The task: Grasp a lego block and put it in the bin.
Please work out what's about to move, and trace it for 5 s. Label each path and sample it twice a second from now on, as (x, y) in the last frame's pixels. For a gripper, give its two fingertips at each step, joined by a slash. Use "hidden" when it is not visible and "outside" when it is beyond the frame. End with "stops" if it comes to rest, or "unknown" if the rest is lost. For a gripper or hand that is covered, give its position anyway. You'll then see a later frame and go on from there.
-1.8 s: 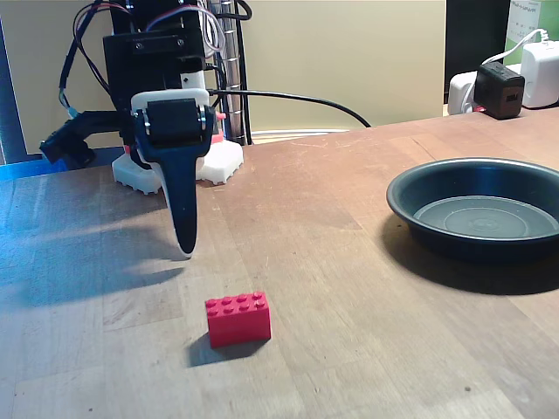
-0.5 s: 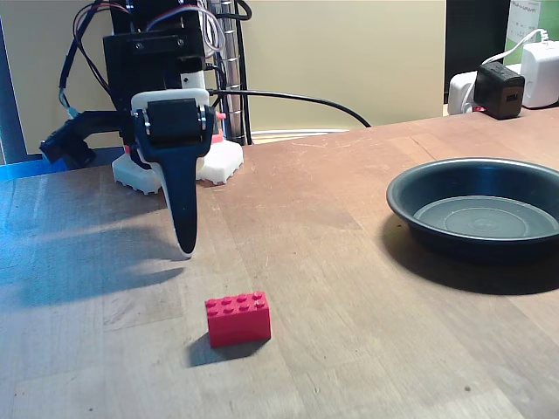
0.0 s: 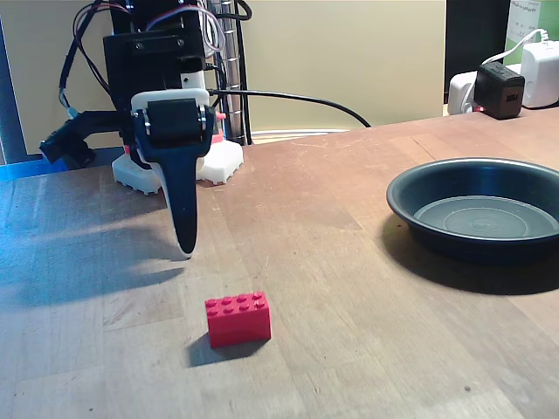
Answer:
red lego block: (238, 320) (238, 320) (238, 320) (238, 320) (238, 320) (238, 320) (238, 320) (239, 317) (241, 308) (243, 298) (248, 255)
black and white gripper: (188, 251)/(188, 255) (188, 234)/(185, 231) (192, 215)/(186, 210) (206, 215)/(200, 210) (223, 240)/(220, 230) (248, 258)/(245, 244) (252, 298)/(244, 276) (251, 324)/(242, 296) (254, 317)/(244, 291) (257, 310)/(247, 287) (264, 269)/(251, 247)

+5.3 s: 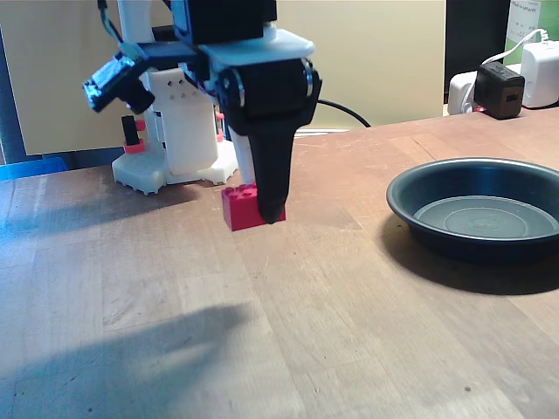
red lego block: (253, 206) (340, 165) (428, 141) (464, 173) (481, 176) (494, 206) (497, 215) stops
black and white gripper: (271, 220)/(255, 197) (358, 178)/(341, 159) (443, 150)/(428, 132) (477, 181)/(467, 164) (494, 184)/(481, 166) (481, 192)/(469, 180) (429, 188)/(419, 183) (313, 190)/(302, 189) (223, 206)/(215, 206) (221, 235)/(215, 237) (216, 248)/(213, 252)

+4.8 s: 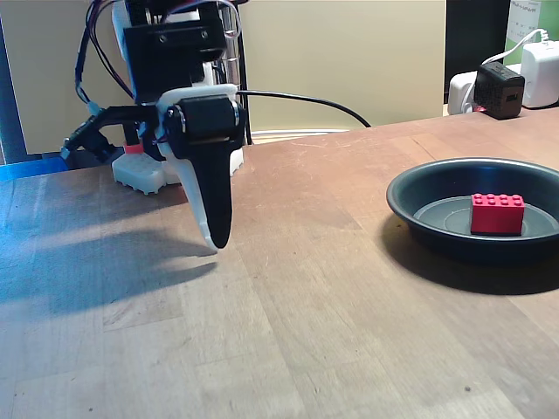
black and white gripper: (220, 246)/(216, 250) (209, 251)/(206, 256) (198, 257)/(197, 261) (190, 261)/(189, 266) stops

